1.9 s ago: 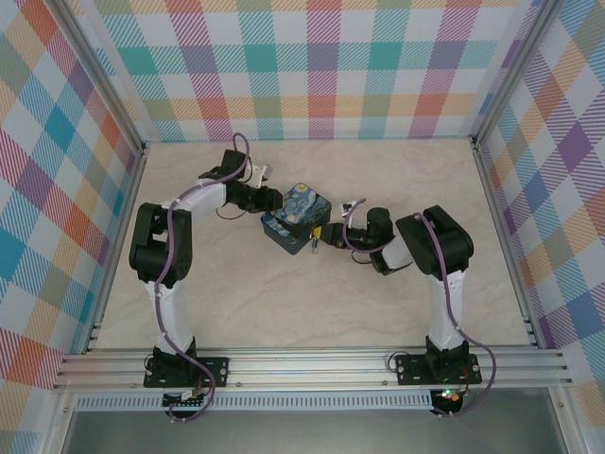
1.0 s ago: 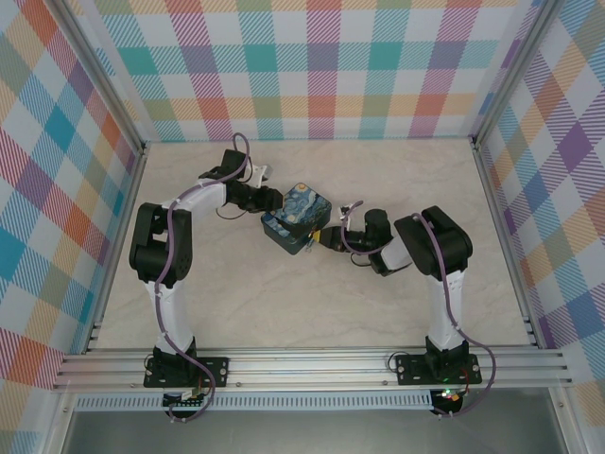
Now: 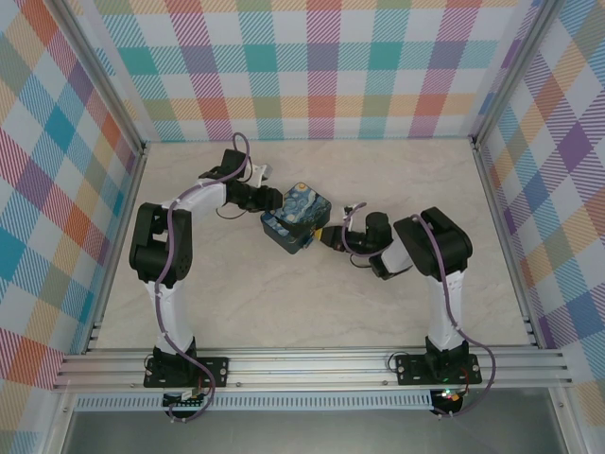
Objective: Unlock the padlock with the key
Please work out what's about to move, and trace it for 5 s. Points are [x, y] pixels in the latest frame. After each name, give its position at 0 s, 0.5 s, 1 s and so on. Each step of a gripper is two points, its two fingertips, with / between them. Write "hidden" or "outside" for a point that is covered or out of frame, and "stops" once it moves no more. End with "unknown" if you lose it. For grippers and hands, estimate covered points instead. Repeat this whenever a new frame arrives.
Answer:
small blue padlock with key: [308, 239] [308, 239] [308, 239] [306, 241] [308, 243] [311, 243] [316, 239] [326, 241] [336, 260] [338, 285] [338, 286]
robot's left gripper: [274, 207]/[283, 205] [274, 207]/[283, 205] [274, 205]/[283, 204] [275, 204]/[283, 203] [275, 204]/[283, 203] [275, 204]/[283, 203] [275, 206]/[283, 206] [266, 210]/[287, 208] [236, 191]/[264, 187] [222, 203]/[250, 195] [213, 206]/[241, 195]
robot's right gripper: [317, 232]/[318, 233] [318, 227]/[323, 228] [311, 226]/[317, 227] [304, 234]/[309, 235] [308, 236]/[310, 237] [314, 235]/[314, 235] [319, 230]/[320, 231] [334, 227]/[334, 227] [336, 256]/[337, 256] [337, 277]/[339, 279] [347, 253]/[363, 258]

